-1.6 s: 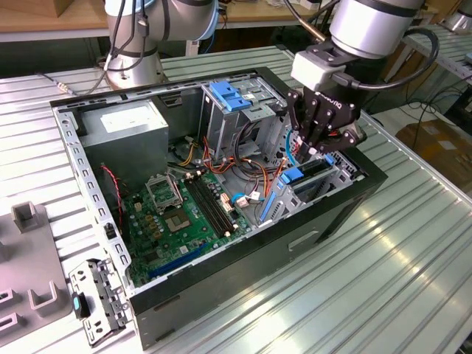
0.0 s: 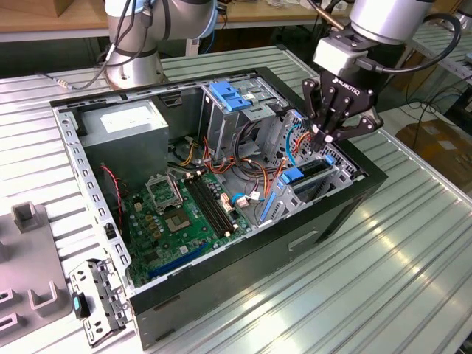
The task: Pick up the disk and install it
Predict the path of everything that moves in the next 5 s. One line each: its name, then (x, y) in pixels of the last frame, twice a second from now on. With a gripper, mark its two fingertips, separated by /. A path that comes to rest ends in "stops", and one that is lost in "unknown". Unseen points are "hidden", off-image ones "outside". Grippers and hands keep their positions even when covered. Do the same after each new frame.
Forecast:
gripper: (319, 146)/(320, 146) (321, 143)/(321, 144) (326, 141)/(326, 141) (334, 138)/(334, 138) (337, 136)/(337, 136) stops

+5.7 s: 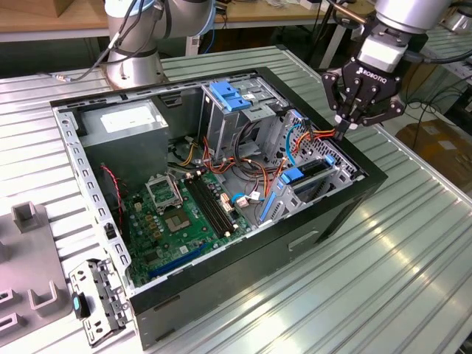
gripper: (340, 134)/(340, 134) (343, 129)/(343, 130) (344, 127)/(345, 127) (345, 127)/(345, 127) (344, 125)/(344, 125) (343, 124)/(344, 124) (341, 124)/(346, 125) stops

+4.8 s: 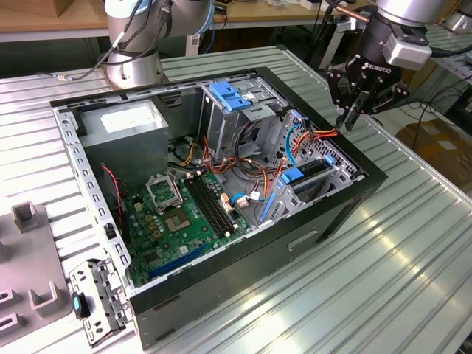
gripper: (340, 123)/(348, 125) (340, 123)/(348, 125) (340, 123)/(348, 125) (340, 124)/(348, 125) (338, 126)/(346, 127) (335, 127)/(343, 129) (334, 129)/(342, 130) (336, 130)/(339, 130) (338, 126)/(341, 127) (337, 126)/(341, 127) (333, 128)/(336, 129)

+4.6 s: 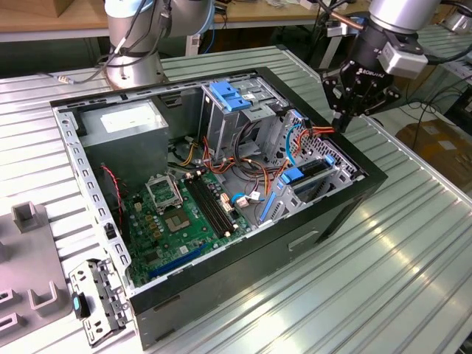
black SATA power connector: (336, 131) (333, 132) (330, 133) (327, 134) (327, 134) (327, 134) (327, 134) (325, 135) (324, 135) stops
gripper: (337, 126)/(340, 127) (332, 128)/(336, 129) (328, 130)/(332, 131) (328, 130)/(332, 131) (328, 130)/(332, 131) (328, 130)/(332, 131) (328, 130)/(332, 131) (327, 130)/(331, 131) (324, 132)/(328, 132) stops

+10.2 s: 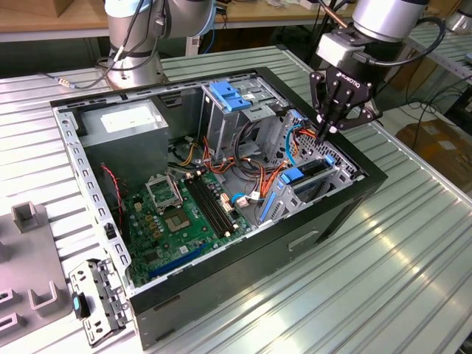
black SATA power connector: (318, 137) (318, 137) (318, 137) (317, 137) (316, 138) (314, 139) (311, 141) (312, 145) (313, 148) (313, 150) (313, 153)
gripper: (321, 135)/(324, 137) (321, 135)/(324, 137) (321, 135)/(324, 137) (321, 135)/(324, 138) (321, 136)/(323, 138) (318, 138)/(320, 140) (316, 140)/(318, 143) (319, 146)/(322, 148) (320, 149)/(322, 151) stops

